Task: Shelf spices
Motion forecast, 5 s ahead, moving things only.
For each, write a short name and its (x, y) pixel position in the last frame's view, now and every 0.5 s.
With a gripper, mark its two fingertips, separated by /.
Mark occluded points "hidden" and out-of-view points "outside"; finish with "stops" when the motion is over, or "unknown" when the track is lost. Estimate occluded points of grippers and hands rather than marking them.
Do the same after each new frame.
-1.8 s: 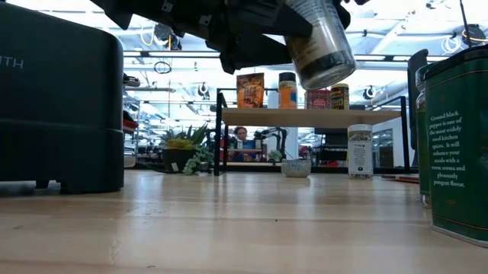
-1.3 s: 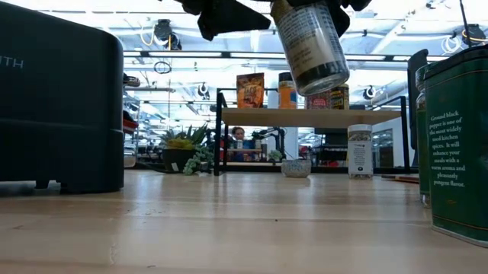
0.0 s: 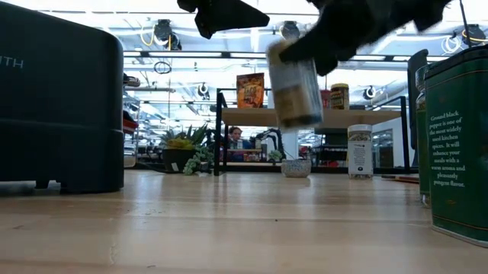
spice bottle with tan lid: (294, 84) (310, 135) (302, 145) (293, 146) (305, 147) (309, 146) (308, 146) (308, 146) (289, 138) (268, 115) (255, 68)
robot's left gripper: (270, 22)/outside (269, 36)/(277, 14) (277, 48)/(285, 27) (290, 41)/(300, 23) (287, 45)/(298, 27) (288, 46)/(299, 29) (287, 47)/(298, 30) (288, 46)/(298, 29) (283, 35)/(289, 20) (254, 23)/(253, 9) (249, 42)/(247, 29)
robot's right gripper: (280, 58)/(275, 71) (299, 110)/(292, 116) (293, 124)/(285, 128) (288, 133)/(279, 140) (299, 140)/(289, 148) (303, 142)/(293, 150) (300, 146)/(290, 153) (303, 157)/(294, 162) (293, 151)/(287, 156) (258, 130)/(252, 135) (247, 67)/(240, 79)

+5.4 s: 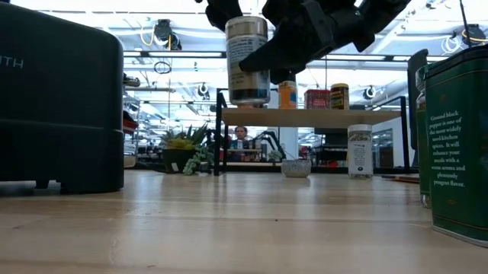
spice bottle with tan lid: (248, 61) (242, 50) (240, 46) (240, 46) (239, 48) (238, 35) (240, 25) (244, 35) (249, 45) (250, 71) (247, 77)
robot's left gripper: (245, 42)/(242, 23) (244, 35)/(239, 15) (246, 35)/(242, 17) (246, 34)/(244, 18) (246, 34)/(244, 19) (242, 24)/(239, 10) (242, 3)/outside (239, 19)/(245, 9) (246, 33)/(253, 25) (250, 58)/(259, 53) (243, 64)/(252, 58)
robot's right gripper: (241, 64)/(235, 75) (233, 51)/(229, 65) (231, 48)/(228, 62) (232, 48)/(228, 63) (231, 51)/(230, 70) (240, 46)/(239, 66) (267, 34)/(264, 56) (280, 32)/(278, 56) (285, 20)/(285, 48) (297, 14)/(297, 41) (298, 12)/(299, 39)

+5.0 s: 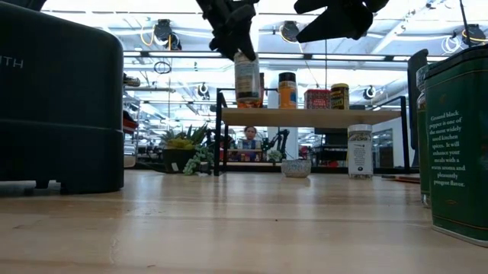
robot's left gripper: (243, 64)/(252, 58) (244, 76)/(254, 70) (244, 76)/(254, 70) (247, 73)/(257, 67) (245, 68)/(254, 63) (243, 70)/(253, 64) (244, 69)/(254, 63) (243, 61)/(253, 55) (240, 36)/(250, 28) outside outside

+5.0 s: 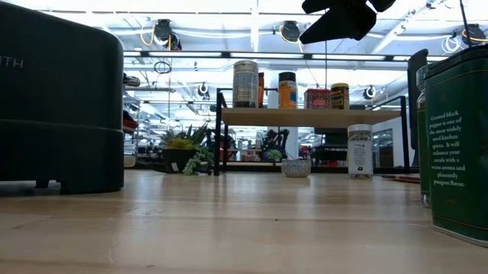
glass herb jar with green lid: (450, 135) (450, 135) (450, 135) (450, 135) (450, 135) (450, 135) (450, 135) (445, 135) (436, 135) (410, 135) (386, 135)
robot's left gripper: outside outside outside (244, 16)/outside (244, 39)/(241, 10) (246, 53)/(245, 31) (253, 71)/(253, 54) (256, 75)/(255, 58) (261, 70)/(261, 52) stops
robot's right gripper: (306, 12)/(303, 40) (327, 0)/(309, 39) outside/(320, 2) outside outside outside/(449, 7) outside outside outside outside/(447, 168) outside/(447, 146)

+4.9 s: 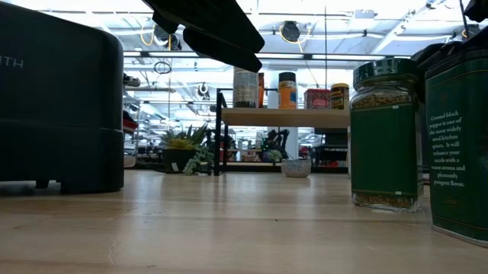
green black pepper tin: (470, 145) (473, 144) (478, 137) (473, 120) (450, 75) (426, 29) (391, 1) (338, 0) (334, 0) (323, 0) (316, 1)
robot's left gripper: (261, 70)/(262, 52) (263, 67)/(265, 48) (264, 67)/(265, 47) (264, 67)/(265, 47) (265, 66)/(266, 45) (273, 56)/(276, 34) (272, 66)/(279, 55) (274, 66)/(283, 62) (271, 57)/(279, 53) (269, 49)/(277, 43) (272, 34)/(282, 23)
robot's right gripper: outside/(442, 147) outside/(474, 143) outside/(480, 138) outside/(478, 129) outside/(454, 51) outside/(418, 11) outside/(365, 5) outside outside outside/(322, 2) outside/(315, 5)

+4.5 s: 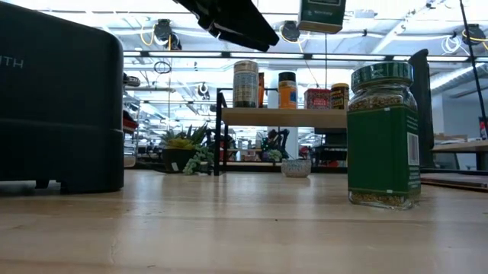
green black pepper tin: (323, 0) (316, 1) (310, 1) (299, 1) (289, 2) (287, 4) (288, 3) (291, 0) (292, 0) hidden hidden
robot's left gripper: (269, 49)/(277, 43) (272, 34)/(282, 23) outside outside outside outside outside outside outside outside outside
robot's right gripper: outside/(322, 2) outside/(315, 5) outside/(308, 0) outside/(294, 2) outside/(286, 2) outside/(286, 5) (290, 0)/(287, 8) (301, 1)/(296, 15) outside outside outside

